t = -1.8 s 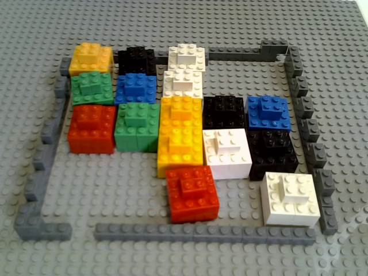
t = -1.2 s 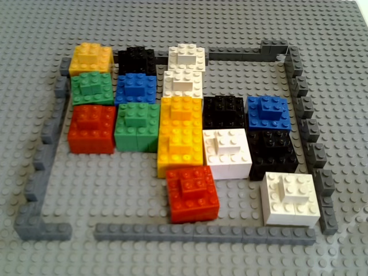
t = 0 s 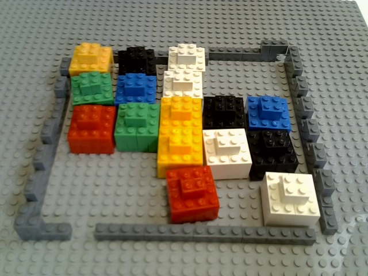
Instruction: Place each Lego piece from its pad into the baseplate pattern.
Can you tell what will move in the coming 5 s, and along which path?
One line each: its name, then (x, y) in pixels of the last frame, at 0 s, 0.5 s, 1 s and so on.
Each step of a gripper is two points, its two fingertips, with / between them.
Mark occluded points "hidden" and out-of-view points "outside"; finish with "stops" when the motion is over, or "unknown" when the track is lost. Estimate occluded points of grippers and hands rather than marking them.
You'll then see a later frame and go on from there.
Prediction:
red Lego block: hidden hidden hidden hidden hidden hidden hidden hidden (247, 185) (251, 190) (244, 196)
black Lego block: hidden hidden hidden hidden hidden hidden hidden hidden (1, 156) (19, 107) (45, 77)
white Lego block: (290, 199) (290, 199) (290, 199) (290, 199) (290, 199) (290, 199) (290, 199) (290, 199) (290, 199) (296, 199) (297, 199)
left gripper: outside outside outside outside outside outside outside outside outside (0, 63)/(21, 70) (22, 49)/(53, 56)
right gripper: outside outside outside outside outside outside outside outside (236, 168)/(269, 168) (240, 174)/(272, 173) (232, 181)/(264, 181)

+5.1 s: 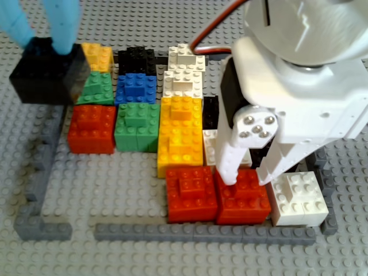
black Lego block: (50, 72) (98, 107) (109, 123) (120, 139) (123, 147) (125, 147) (133, 148) (136, 160) stops
left gripper: (28, 45)/(62, 52) (81, 83)/(116, 90) (93, 99)/(127, 106) (105, 116)/(139, 122) (109, 125)/(142, 133) (111, 125)/(144, 133) (119, 128)/(152, 135) (121, 129)/(154, 136) (82, 175)/(115, 189) outside outside
right gripper: (229, 182)/(262, 182) (212, 175)/(271, 170) outside outside outside outside outside outside outside outside outside

